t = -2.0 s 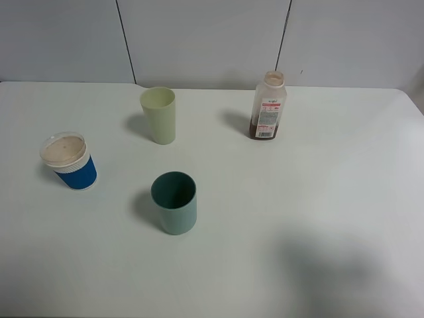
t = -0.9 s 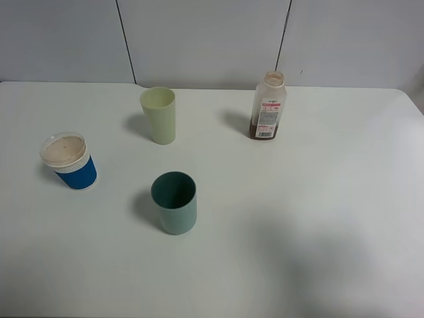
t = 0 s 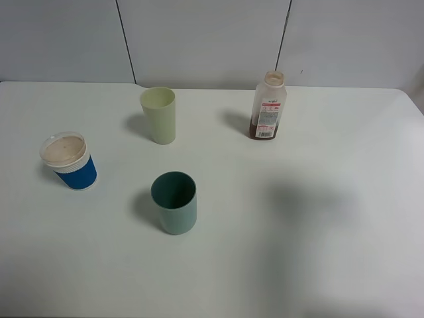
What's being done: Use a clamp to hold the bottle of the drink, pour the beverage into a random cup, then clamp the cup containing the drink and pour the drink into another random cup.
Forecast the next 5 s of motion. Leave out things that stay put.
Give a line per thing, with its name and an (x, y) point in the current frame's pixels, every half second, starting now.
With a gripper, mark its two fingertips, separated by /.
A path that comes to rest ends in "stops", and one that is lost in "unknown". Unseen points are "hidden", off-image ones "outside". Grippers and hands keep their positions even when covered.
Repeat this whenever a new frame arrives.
black robot gripper: outside outside outside (416, 117)/(421, 107) (409, 118)/(413, 109) (405, 118)/(408, 111) (390, 115)/(394, 110) (371, 107)/(373, 103) (366, 92)/(367, 88) (355, 83)/(356, 79) (338, 87)/(337, 82)

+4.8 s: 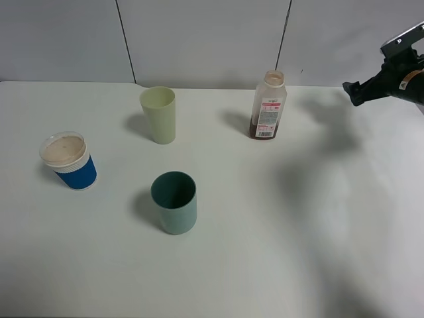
black robot gripper: (344, 87)/(344, 83) (328, 86)/(328, 80) (306, 100)/(323, 84) (296, 110)/(323, 89) (305, 107)/(334, 87) (313, 104)/(344, 85) (310, 111)/(340, 93) (294, 117)/(322, 97) (279, 123)/(304, 99) (270, 125)/(293, 99) (260, 127)/(281, 100)

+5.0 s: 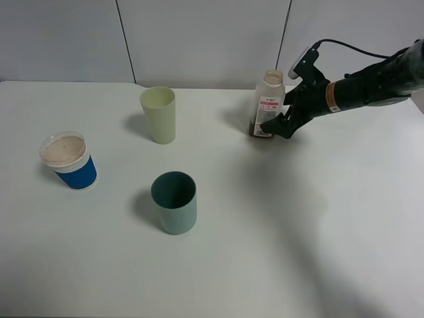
clear plastic drink bottle: (267, 106) (261, 105) (254, 105) (252, 105) (253, 93) (249, 73) (236, 62) (221, 56) (214, 56) (221, 86) (204, 93)
black robot gripper: (260, 127)/(281, 100) (248, 128)/(271, 100) (237, 130)/(261, 101) (240, 125)/(256, 104) (242, 112)/(255, 95) (236, 93)/(250, 77) (221, 83)/(236, 67) (206, 78)/(221, 62) (198, 80)/(214, 63) (210, 111)/(224, 92) (197, 120)/(211, 99)

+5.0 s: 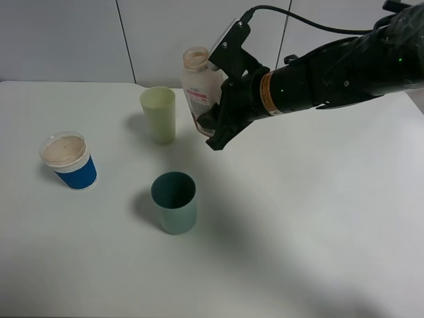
clear plastic drink bottle: (204, 93) (195, 98) (212, 107) (215, 112) (217, 116) (215, 127) (219, 131) (224, 135) (224, 141) (210, 133) (197, 140)
black robot gripper: (197, 120)/(211, 99) (192, 123)/(206, 100) (211, 132)/(224, 107) (216, 135)/(227, 110) (222, 137)/(228, 109) (221, 147)/(224, 112) (227, 150)/(226, 114) (233, 150)/(229, 117) (233, 154)/(227, 122) (219, 145)/(212, 114) (206, 152)/(196, 121)

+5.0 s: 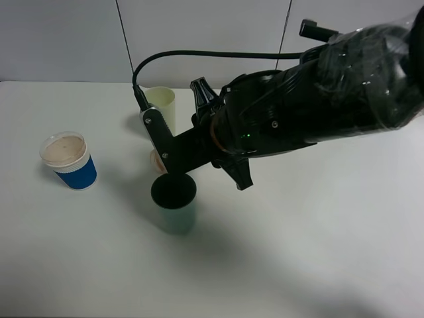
clear plastic drink bottle: (197, 140) (199, 141) (201, 142) (201, 142) (201, 141) (201, 142) (200, 143) (199, 143) (203, 142) (206, 140) (207, 138)
black robot gripper: (206, 152)/(196, 121) (208, 152)/(197, 121) (211, 152)/(199, 121) (212, 151)/(198, 121) (213, 150)/(197, 121) (213, 149)/(196, 121) (213, 149)/(194, 122) (213, 149)/(193, 123) (217, 148)/(197, 122) (220, 145)/(199, 120) (222, 142)/(200, 117)

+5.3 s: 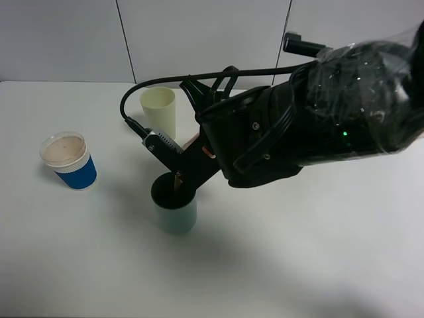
clear plastic drink bottle: (208, 136) (206, 128) (203, 124) (198, 121) (196, 120) (192, 114) (187, 109) (180, 106) (171, 105) (171, 105) (177, 106)
black robot gripper: (223, 140)/(201, 116) (221, 133)/(198, 109) (219, 128)/(195, 105) (214, 123)/(188, 101) (213, 121)/(185, 101) (210, 114)/(181, 96) (206, 108)/(175, 92) (200, 103)/(168, 89) (191, 102)/(158, 88) (191, 103)/(159, 88) (197, 105)/(166, 87)

